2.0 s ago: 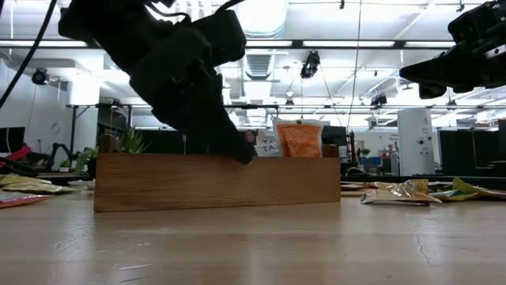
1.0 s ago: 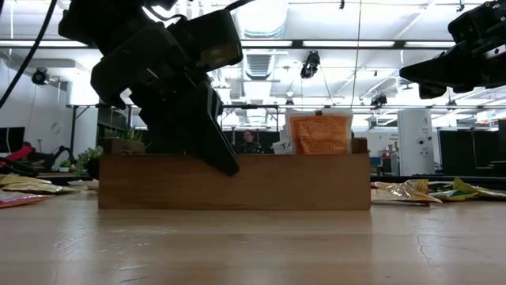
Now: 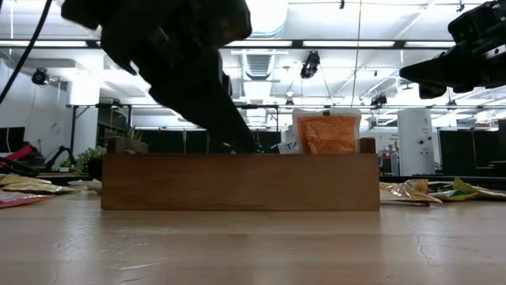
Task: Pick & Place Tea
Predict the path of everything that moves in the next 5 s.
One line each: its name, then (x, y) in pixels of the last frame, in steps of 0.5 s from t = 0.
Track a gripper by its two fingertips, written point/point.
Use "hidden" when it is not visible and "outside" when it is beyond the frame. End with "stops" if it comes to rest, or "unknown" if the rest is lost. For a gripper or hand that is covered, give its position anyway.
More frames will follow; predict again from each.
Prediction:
white and orange Tazo tea packet: (93, 186) (93, 186) (93, 186) (93, 186) (93, 186) (95, 186) hidden hidden hidden (141, 136) (213, 78)
robot's left gripper: (258, 125)/(258, 120) (199, 97)/(196, 94) (134, 67)/(128, 71) (95, 117)/(90, 126) (85, 148)/(81, 153) (84, 168)/(80, 174) (104, 170)/(102, 176) (106, 176)/(104, 182) (111, 177)/(111, 177) (165, 102)/(165, 102) (218, 28)/(218, 27)

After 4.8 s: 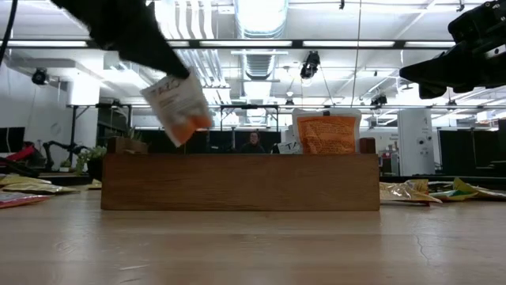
white and orange Tazo tea packet: (178, 107) (269, 54) (343, 77) (316, 102) (315, 123) (316, 145) stops
robot's left gripper: (191, 57)/(191, 57) outside outside (326, 31)/(326, 31) (330, 74)/(330, 74) (330, 92)/(330, 92) (336, 85)/(337, 85) (329, 91)/(338, 90) (324, 74)/(341, 73) (303, 1)/outside outside

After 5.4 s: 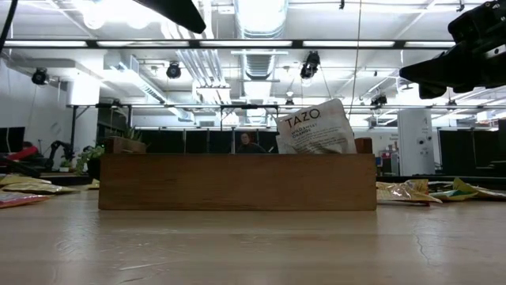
robot's left gripper: (199, 14)/(204, 12) (202, 8)/(209, 8) (201, 12)/(209, 13) (202, 12)/(210, 13) (202, 13)/(210, 13) (169, 35)/(171, 35) (107, 44)/(108, 45) (90, 46)/(95, 48) (37, 108)/(50, 102) outside/(7, 139) outside

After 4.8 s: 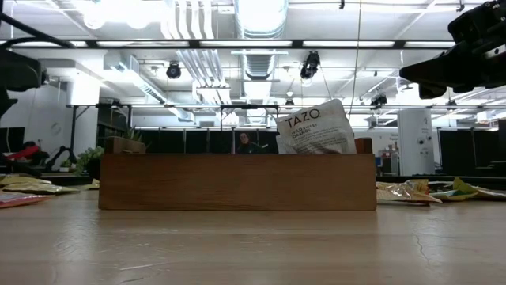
robot's left gripper: outside outside outside outside outside outside/(7, 171) outside/(0, 175) outside outside (2, 173)/(5, 172) (19, 172)/(22, 172)

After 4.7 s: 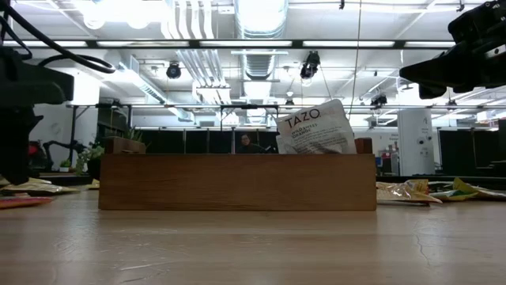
robot's left gripper: (12, 173)/(14, 173) (20, 172)/(22, 172) (26, 171)/(28, 171) (30, 170)/(32, 170) (32, 169)/(34, 169) (26, 171)/(27, 171) (85, 138)/(90, 136) (97, 127)/(108, 102) (81, 136)/(97, 110) (94, 129)/(114, 99) (69, 160)/(94, 134)

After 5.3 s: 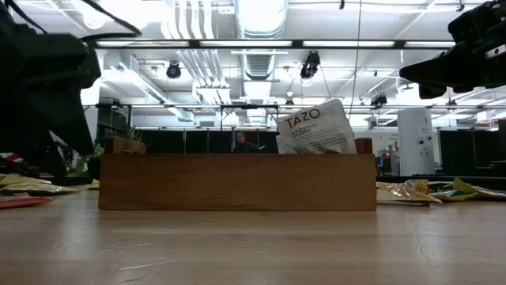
red tea packet: (19, 202) (20, 202) (20, 202) (22, 197) (79, 141) (211, 45) (251, 93) (248, 134) (247, 138) (241, 146) (236, 152)
robot's left gripper: (58, 162)/(86, 135) (23, 148)/(50, 135) outside (15, 207)/(15, 208) (77, 145)/(77, 146) (226, 35)/(226, 35) (257, 88)/(257, 91) (255, 127)/(255, 129) (256, 131)/(256, 133) (256, 127)/(258, 137) (251, 129)/(253, 141)

